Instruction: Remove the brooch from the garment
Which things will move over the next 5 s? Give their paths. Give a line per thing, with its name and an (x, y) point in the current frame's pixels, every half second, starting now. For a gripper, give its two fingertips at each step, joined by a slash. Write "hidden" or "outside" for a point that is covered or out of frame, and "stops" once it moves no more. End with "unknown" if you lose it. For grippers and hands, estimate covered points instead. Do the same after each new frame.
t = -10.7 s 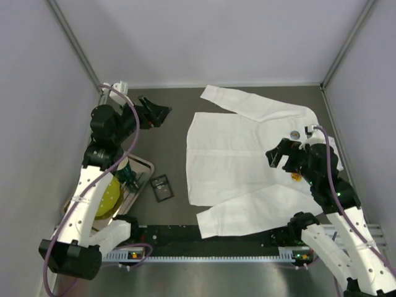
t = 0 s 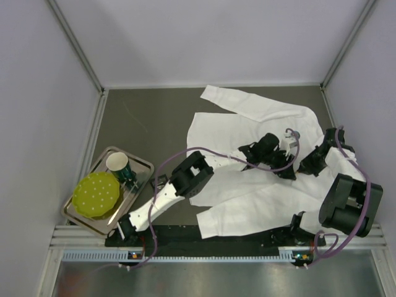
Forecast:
robot's left gripper: (290, 174)/(295, 178) (292, 174)/(294, 175) (293, 174)/(293, 174) (288, 167)/(288, 167) (289, 169)/(289, 169) stops
robot's right gripper: (299, 171)/(299, 171) (299, 170)/(299, 170) (298, 169)/(299, 169) (299, 170)/(300, 172) (298, 168)/(299, 169) (296, 168)/(297, 169) (296, 168)/(297, 169) (294, 160)/(300, 168) stops

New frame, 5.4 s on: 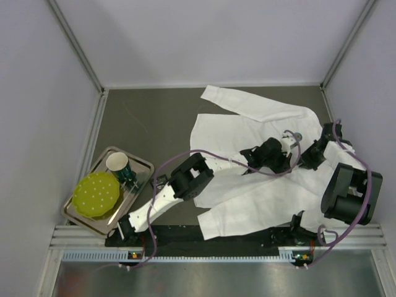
robot's left gripper: (290, 171)/(290, 171) (283, 164)/(289, 166) (278, 152)/(284, 152) (266, 135)/(272, 134) (264, 135)/(270, 134) (267, 135)/(272, 134) (268, 142)/(272, 140) (276, 142)/(280, 140) (294, 162)/(298, 161) (292, 163)/(295, 162) (293, 168)/(298, 168)
robot's right gripper: (298, 164)/(299, 166) (298, 162)/(303, 166) (297, 161)/(304, 166) (293, 165)/(299, 167) (294, 167)/(299, 168) (295, 168)/(296, 169) (293, 170)/(296, 171) (294, 162)/(305, 168) (305, 165)/(314, 173) (310, 167)/(319, 175) (309, 168)/(319, 175)

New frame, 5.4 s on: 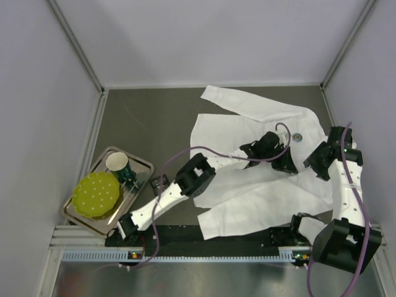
robot's left gripper: (295, 172)/(297, 172) (294, 168)/(295, 168) (300, 166)/(301, 166) (294, 167)/(297, 167) (300, 159)/(305, 159) (293, 165)/(298, 164) (293, 169)/(294, 169) stops
robot's right gripper: (308, 167)/(317, 175) (300, 174)/(307, 182) (305, 175)/(310, 182) (306, 177)/(311, 184) (309, 179)/(314, 186) (309, 179)/(314, 186) (311, 179)/(316, 186) (304, 167)/(313, 176) (297, 158)/(305, 165) (297, 162)/(301, 166) (297, 159)/(302, 163)

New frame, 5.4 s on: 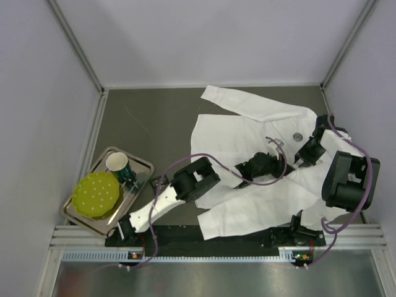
robot's left gripper: (294, 169)/(294, 169) (291, 170)/(296, 173) (281, 163)/(287, 163) (292, 156)/(295, 154) (289, 165)/(293, 161) (292, 163)/(296, 159) (292, 165)/(295, 163) (292, 166)/(295, 164) (292, 167)/(295, 165) (293, 167)/(295, 166) (292, 167)/(292, 167)
robot's right gripper: (296, 163)/(299, 166) (298, 166)/(298, 166) (297, 166)/(297, 166) (299, 168)/(299, 168) (297, 167)/(297, 167) (294, 167)/(294, 167) (294, 167)/(294, 167) (294, 168)/(294, 168) (290, 166)/(295, 168) (299, 161)/(306, 166) (300, 170)/(303, 173)

